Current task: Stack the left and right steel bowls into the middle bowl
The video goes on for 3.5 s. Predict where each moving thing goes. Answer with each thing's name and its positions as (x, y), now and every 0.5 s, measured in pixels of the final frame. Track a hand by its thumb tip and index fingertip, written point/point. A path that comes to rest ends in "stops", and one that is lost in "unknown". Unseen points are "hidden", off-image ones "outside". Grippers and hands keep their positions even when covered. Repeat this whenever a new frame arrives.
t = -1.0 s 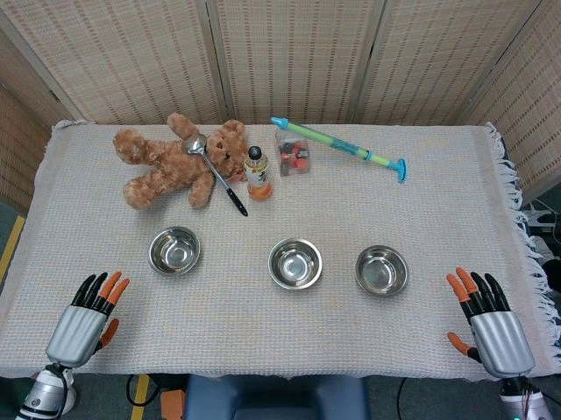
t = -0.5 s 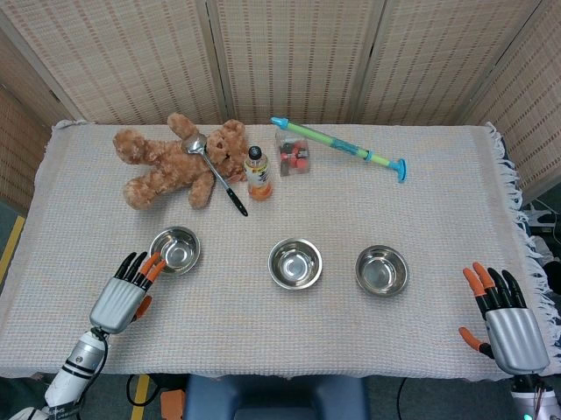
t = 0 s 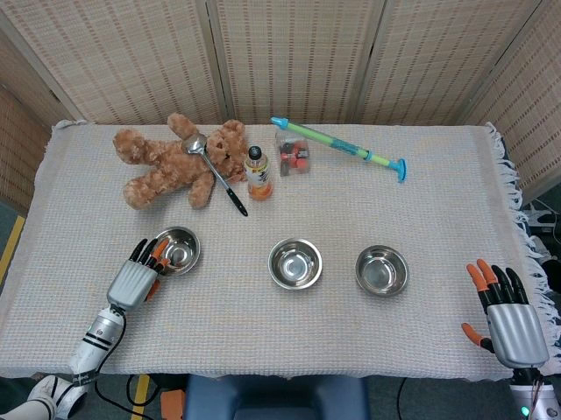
steel bowl: (174, 250) (180, 244) (265, 262) (293, 261) stops
steel bowl: (381, 270) (381, 270) (381, 270) (381, 270) (381, 270) (381, 270) (374, 267) (333, 259)
left robot hand: (159, 281)/(167, 260) (170, 271)/(176, 255) (250, 285)/(259, 272) (278, 283)/(286, 271) (257, 287)/(278, 265) (171, 291)/(191, 257) (155, 287)/(174, 252) (145, 283)/(162, 248)
right robot hand: (463, 325)/(468, 265) (465, 325)/(471, 265) (475, 322)/(487, 261) (481, 323)/(496, 261) (458, 323)/(461, 264) (401, 312)/(387, 270) (382, 298)/(375, 272) (340, 287)/(333, 266)

